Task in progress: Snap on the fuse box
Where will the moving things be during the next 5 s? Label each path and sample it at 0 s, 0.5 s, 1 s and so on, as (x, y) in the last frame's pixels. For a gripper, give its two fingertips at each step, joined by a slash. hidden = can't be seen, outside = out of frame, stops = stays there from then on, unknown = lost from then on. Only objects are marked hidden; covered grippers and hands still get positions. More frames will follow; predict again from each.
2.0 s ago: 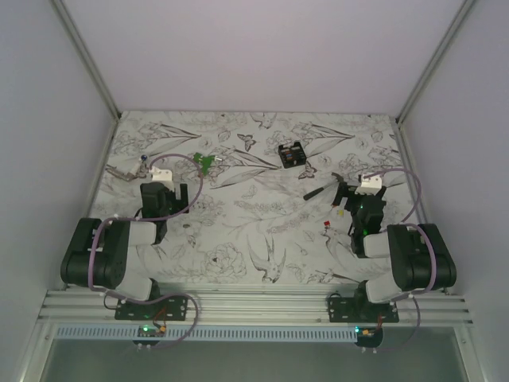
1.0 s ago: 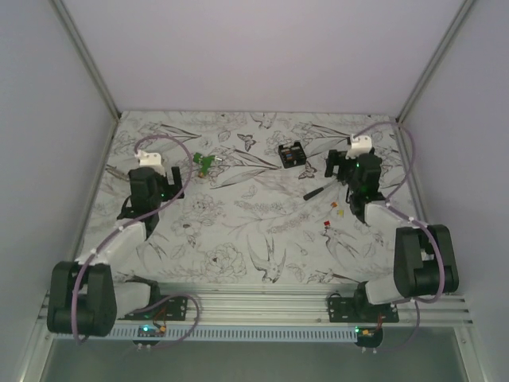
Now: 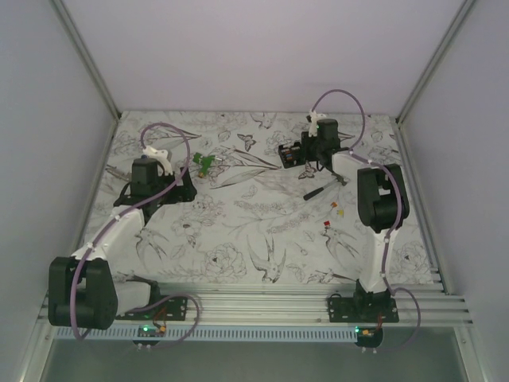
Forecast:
black fuse box: (292, 154) (292, 154) (288, 164) (280, 189) (270, 213) (258, 230) (257, 230) (245, 227) (234, 224) stops
robot's left gripper: (171, 193)/(196, 191) (172, 194)/(197, 192) (177, 195)/(201, 193) (194, 201)/(215, 197) (206, 225)/(226, 221) (211, 237)/(233, 234) (205, 241)/(229, 237) (197, 239)/(222, 233) (189, 236)/(214, 228) (195, 238)/(218, 230) (197, 238)/(220, 232)
robot's right gripper: (300, 154)/(307, 153) (302, 153)/(306, 153) (304, 154)/(304, 154) (303, 164)/(303, 164) (283, 213)/(283, 213) (265, 224)/(273, 221) (282, 217)/(288, 215) (262, 241)/(267, 238) (234, 239)/(241, 235) (283, 223)/(297, 219) (319, 217)/(335, 219)

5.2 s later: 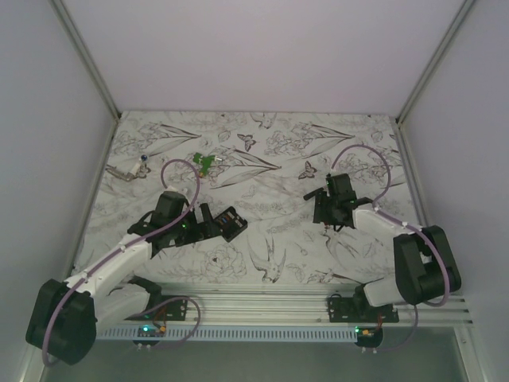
small red fuse: (327, 224) (326, 225) (322, 227) hidden (317, 229) (317, 229) (317, 229) (317, 229) hidden hidden (316, 231)
robot's right gripper: (315, 219)/(331, 220) (313, 221)/(328, 221) (313, 226)/(326, 226) (308, 232)/(320, 231) (312, 226)/(324, 226) (314, 224)/(323, 225) (314, 225)/(321, 226) (312, 226)/(320, 227) (315, 229)/(325, 231) (314, 228)/(322, 229) (314, 228)/(321, 229)

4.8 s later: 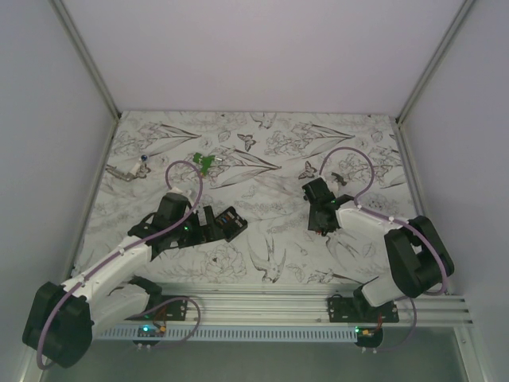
small red fuse: (317, 231) (315, 230) (297, 225) (271, 218) hidden hidden hidden (242, 209) (249, 219) (253, 228) (254, 227)
robot's left gripper: (201, 241)/(224, 235) (202, 242)/(225, 236) (213, 238)/(234, 234) (236, 230)/(251, 230) (246, 217)/(253, 217) (247, 215)/(250, 215) (246, 214)/(247, 214) (239, 210)/(240, 211) (246, 220)/(246, 220) (250, 229)/(250, 229) (251, 231)/(251, 232)
robot's right gripper: (314, 228)/(322, 229) (315, 229)/(320, 229) (297, 224)/(302, 224) (269, 212)/(274, 212) (251, 210)/(256, 211) (246, 210)/(251, 211) (245, 209)/(250, 210) (247, 206)/(259, 206) (256, 223)/(262, 210) (255, 231)/(255, 221) (254, 229)/(253, 227)

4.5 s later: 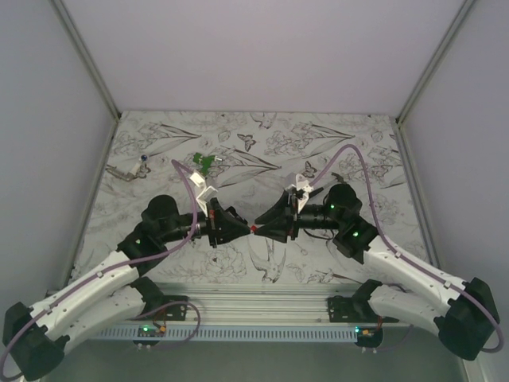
black fuse box: (231, 224) (231, 224) (231, 224) (232, 223) (233, 223) (241, 222) (247, 222) stops
robot's left gripper: (250, 229)/(250, 229) (251, 231)/(251, 232) (248, 224)/(251, 228) (211, 215)/(223, 214) (206, 229)/(221, 222) (226, 224)/(240, 217) (228, 227)/(243, 218) (206, 226)/(225, 213) (201, 228)/(220, 215) stops
robot's right gripper: (254, 231)/(255, 221) (253, 229)/(253, 227) (254, 225)/(254, 225) (259, 214)/(259, 214) (256, 217)/(256, 217) (256, 218)/(256, 218) (253, 218)/(253, 218) stops

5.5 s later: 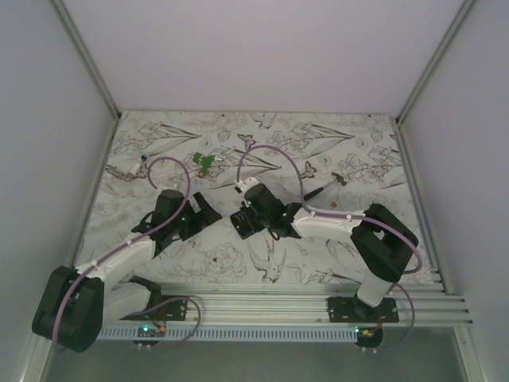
robot's right gripper: (250, 220)/(250, 220) (249, 221)/(249, 221) (249, 221)/(249, 221) (252, 221)/(252, 221) (252, 221)/(252, 221) (255, 221)/(255, 221) (255, 224)/(259, 221) (258, 228)/(264, 223) (256, 222)/(259, 219) (257, 223)/(260, 221) (257, 223)/(258, 223)

